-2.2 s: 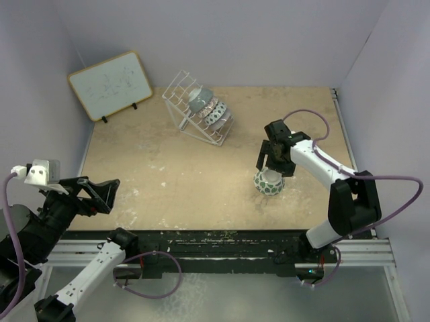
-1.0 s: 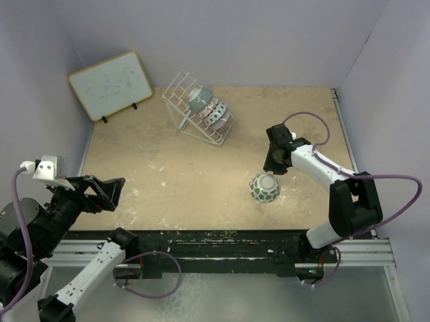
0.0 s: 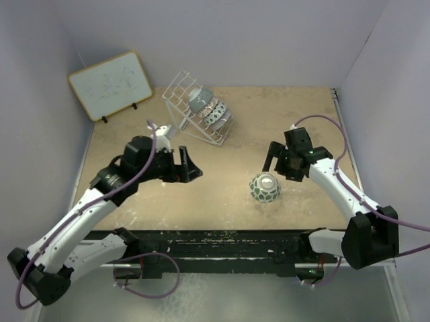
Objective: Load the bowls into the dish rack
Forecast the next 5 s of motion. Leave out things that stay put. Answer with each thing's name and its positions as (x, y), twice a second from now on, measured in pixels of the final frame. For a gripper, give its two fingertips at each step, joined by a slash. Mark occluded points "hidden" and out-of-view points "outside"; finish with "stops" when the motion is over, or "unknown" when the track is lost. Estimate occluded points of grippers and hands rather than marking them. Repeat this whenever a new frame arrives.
robot's left gripper: (183, 171)/(201, 173) (221, 175)/(240, 181) (246, 175)/(263, 180) (250, 180)/(264, 184) (257, 178)/(265, 181) (246, 185)/(247, 185) (246, 180)/(248, 180) (249, 181)/(255, 182) (248, 177)/(263, 179) (256, 174)/(272, 176) (256, 177)/(268, 177)
robot's right gripper: (264, 170)/(286, 177) (276, 166)/(293, 179) (278, 166)/(294, 179) (280, 166)/(295, 180) (281, 167)/(297, 180) (280, 169)/(296, 182) (280, 164)/(295, 178) (278, 162)/(293, 176) (279, 160)/(293, 174) stops

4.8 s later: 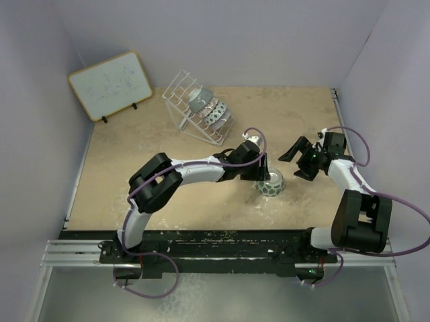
green leaf-patterned bowl: (270, 182) (268, 182) (262, 183) (259, 183) (259, 183) (259, 183) (259, 183) (258, 183) (258, 180) (260, 175) (254, 159)
robot's left gripper: (256, 177)/(268, 177) (251, 176)/(263, 176) (244, 175)/(256, 174) (243, 175)/(252, 173) (243, 175)/(252, 173) (243, 175)/(252, 173) (243, 175)/(252, 173) (243, 175)/(252, 173) (242, 172)/(250, 170) (240, 170)/(249, 168) (237, 176)/(246, 174)
robot's right gripper: (280, 159)/(294, 172) (281, 159)/(295, 172) (281, 158)/(295, 172) (280, 158)/(294, 172) (276, 168)/(288, 182) (272, 172)/(283, 186) (262, 172)/(272, 184) (260, 171)/(269, 183) (262, 169)/(268, 178) (258, 167)/(261, 172) (258, 165)/(258, 165)

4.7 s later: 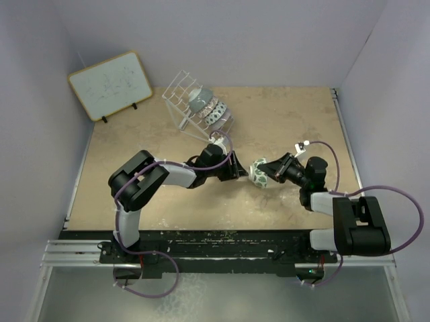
green leaf-patterned bowl: (261, 173) (250, 150) (240, 128) (214, 97) (197, 83) (195, 84) (194, 87) (194, 91) stops
robot's left gripper: (237, 176)/(246, 174) (231, 177)/(241, 176) (185, 161)/(206, 164) (137, 166)/(161, 169) (126, 174)/(151, 177) (124, 175)/(149, 178) (124, 175)/(149, 179) (123, 176)/(149, 179) (122, 176)/(148, 179) (121, 176)/(146, 179) (119, 178)/(145, 181)
robot's right gripper: (258, 166)/(258, 167) (258, 165)/(258, 165) (247, 131)/(247, 131) (215, 88)/(215, 88) (201, 74)/(201, 74) (197, 79)/(197, 79) (198, 83)/(197, 83) (197, 84)/(197, 85) (199, 85)/(199, 85) (199, 86)/(199, 89) (198, 87)/(198, 92)

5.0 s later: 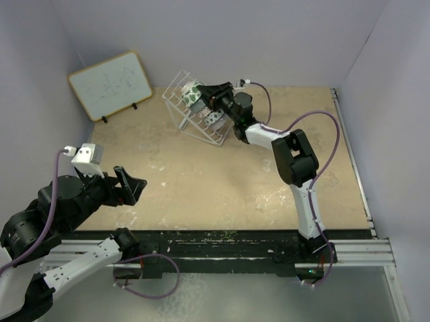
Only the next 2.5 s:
robot's left gripper: (119, 178)/(145, 181) (118, 177)/(143, 179) (119, 177)/(144, 179) (132, 176)/(158, 177) (154, 172)/(180, 174) (147, 171)/(173, 169)
robot's right gripper: (198, 87)/(198, 92) (201, 91)/(203, 97) (207, 99)/(209, 105) (219, 104)/(233, 115) (247, 134)/(269, 141) (258, 145)/(282, 151)

